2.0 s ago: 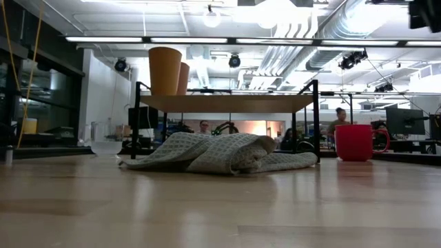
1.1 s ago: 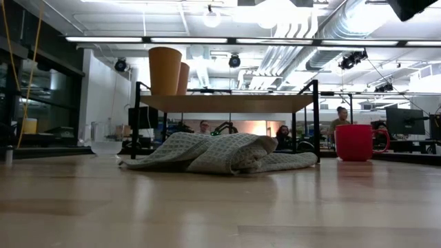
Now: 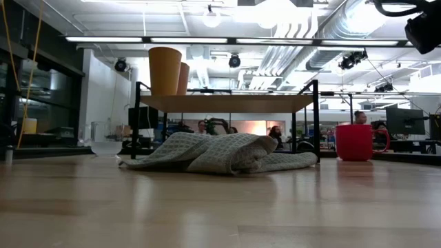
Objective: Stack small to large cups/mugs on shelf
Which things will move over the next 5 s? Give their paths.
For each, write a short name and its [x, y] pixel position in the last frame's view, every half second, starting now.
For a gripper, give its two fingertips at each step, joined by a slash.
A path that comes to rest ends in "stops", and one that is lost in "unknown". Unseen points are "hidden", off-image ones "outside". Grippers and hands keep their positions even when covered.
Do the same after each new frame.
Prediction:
red and white mug: hidden hidden hidden [263, 0] [244, 0] [236, 3] [228, 5] [221, 4] [220, 6] [221, 8] [227, 12]
robot's right gripper: outside outside [373, 28]/[373, 28] outside outside [255, 10]/[255, 10] [247, 12]/[247, 12] [243, 7]/[243, 7] [243, 6]/[243, 6] [241, 4]/[243, 7] outside

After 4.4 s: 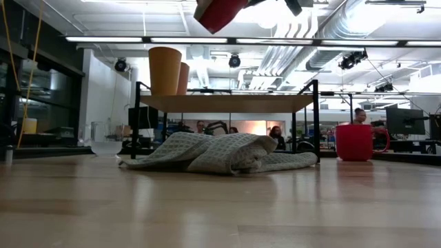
red and white mug: [220, 8] [226, 11] [233, 14] [230, 31] [215, 68] [210, 77] stops
robot's left gripper: outside outside outside [224, 20]/[227, 19] [215, 56]/[218, 56] [212, 60]/[215, 60] [211, 64]/[217, 64] [212, 66]/[218, 65] [214, 63]/[220, 63] stops
robot's right gripper: [242, 5]/[243, 6] outside/[253, 4] outside stops

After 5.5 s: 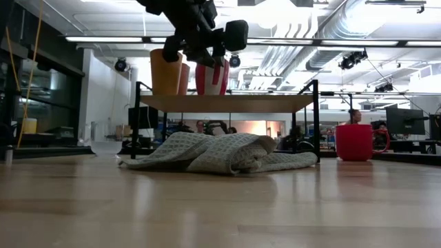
robot's left gripper: [217, 66]/[224, 65] [215, 65]/[222, 64] [216, 66]/[227, 65] [214, 63]/[235, 58] [213, 58]/[233, 55] [219, 22]/[239, 17] outside outside outside outside outside
robot's right gripper: outside outside outside outside outside outside outside outside outside outside [212, 53]/[212, 53]

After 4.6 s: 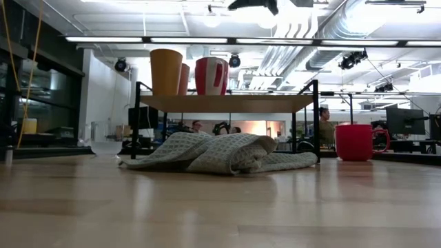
red and white mug: [212, 77] [211, 77] [211, 78] [208, 80] [205, 82] stops
robot's right gripper: [224, 3]/[228, 11] [213, 56]/[213, 56] [218, 61]/[218, 61] [217, 63]/[217, 63] [213, 68]/[213, 68] [217, 70]/[217, 70] [216, 52]/[216, 52] [199, 67]/[199, 67] [203, 71]/[203, 71] [207, 72]/[207, 72] [212, 51]/[212, 51]

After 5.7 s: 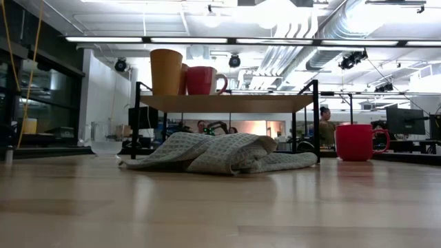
robot's left gripper: outside outside outside outside outside outside [15, 11]/outside outside outside outside outside

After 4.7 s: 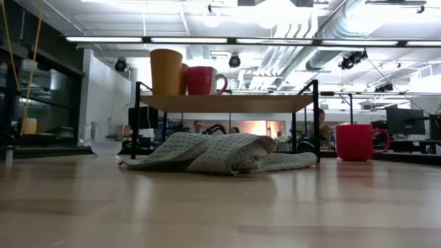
dark green mug: hidden hidden [8, 1] hidden hidden hidden hidden hidden [200, 9] [199, 42] [196, 58]
robot's left gripper: outside outside outside outside outside outside outside outside [191, 12]/[192, 11] [193, 44]/[194, 44] [189, 54]/[190, 53]

